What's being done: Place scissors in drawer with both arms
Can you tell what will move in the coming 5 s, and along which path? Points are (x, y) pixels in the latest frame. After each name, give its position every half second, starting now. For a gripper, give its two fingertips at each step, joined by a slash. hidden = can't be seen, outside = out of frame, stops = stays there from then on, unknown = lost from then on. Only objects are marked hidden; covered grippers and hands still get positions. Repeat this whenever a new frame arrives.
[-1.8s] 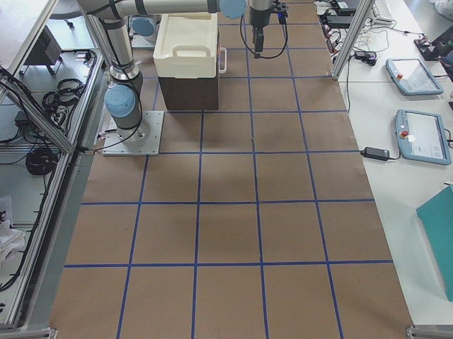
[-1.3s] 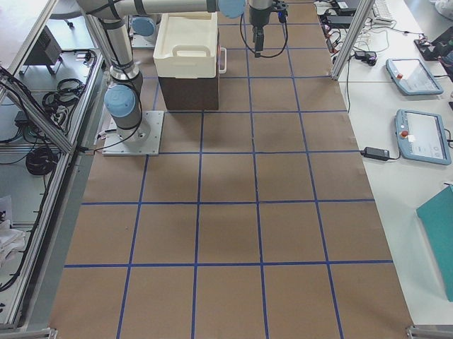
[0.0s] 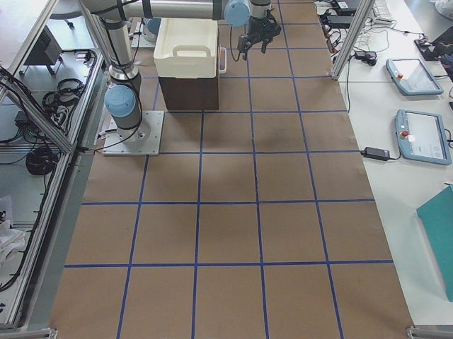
robot's left gripper: outside outside (278, 1)/(264, 2) (276, 7)/(263, 7) (272, 10)/(259, 9) (270, 11)/(259, 10) stops
robot's right gripper: (262, 54)/(245, 60) (257, 54)/(239, 56) (251, 57)/(234, 56) (247, 59)/(230, 57) (244, 61)/(227, 57) (239, 63)/(223, 57) (237, 65)/(221, 59) (236, 67)/(221, 60) (236, 69)/(221, 62) stops

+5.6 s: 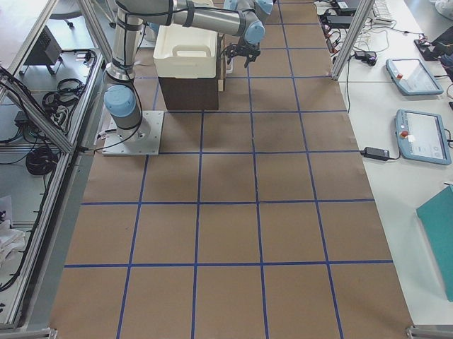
wooden drawer with white handle: (208, 64) (212, 64) (216, 64) (220, 64) (226, 64) (231, 64) (233, 65) stops
robot's left gripper: (269, 13)/(264, 12) (269, 12)/(264, 12) (270, 9)/(266, 9) (270, 5)/(266, 5) (270, 1)/(265, 1) outside outside stops
robot's right gripper: (244, 67)/(228, 64) (247, 66)/(232, 65) (252, 66)/(236, 66) (258, 65)/(242, 66) (261, 64)/(246, 65) (266, 64)/(251, 66) (270, 65)/(254, 68) (272, 67)/(257, 70) (274, 68)/(259, 70) (275, 67)/(259, 70) (274, 63)/(258, 65)

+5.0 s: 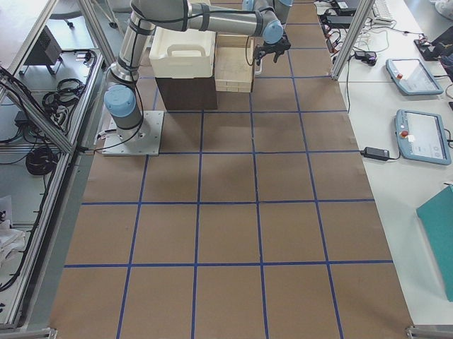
orange-handled scissors: hidden hidden hidden hidden hidden hidden (251, 21) (246, 28) (242, 38) (239, 48) (237, 54)
robot's left gripper: outside outside outside outside outside outside (256, 15)/(249, 15) (248, 29)/(242, 29) (244, 41)/(238, 41) (242, 50)/(236, 50) (240, 54)/(234, 54)
robot's right gripper: (274, 63)/(258, 65) (272, 63)/(256, 65) (272, 61)/(256, 63) (274, 54)/(257, 57) (279, 52)/(266, 60) (280, 50)/(271, 61) (273, 52)/(265, 64) (266, 47)/(262, 61) (261, 43)/(258, 58) (256, 44)/(254, 59) (255, 44)/(253, 60)

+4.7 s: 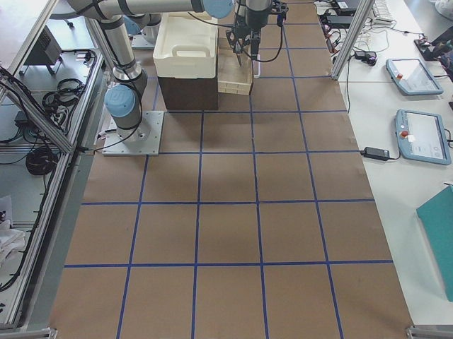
orange-handled scissors: (238, 52) (237, 56) (235, 59) (234, 62) stops
robot's left gripper: (241, 52)/(235, 52) (239, 56)/(233, 56) (238, 60)/(232, 59) (238, 62)/(232, 62) (237, 64)/(231, 63) (240, 63)/(227, 62) (247, 52)/(229, 52) (255, 23)/(237, 25) outside/(243, 3) outside outside
robot's right gripper: (255, 44)/(254, 59) (253, 44)/(252, 59) (249, 44)/(248, 58) stops

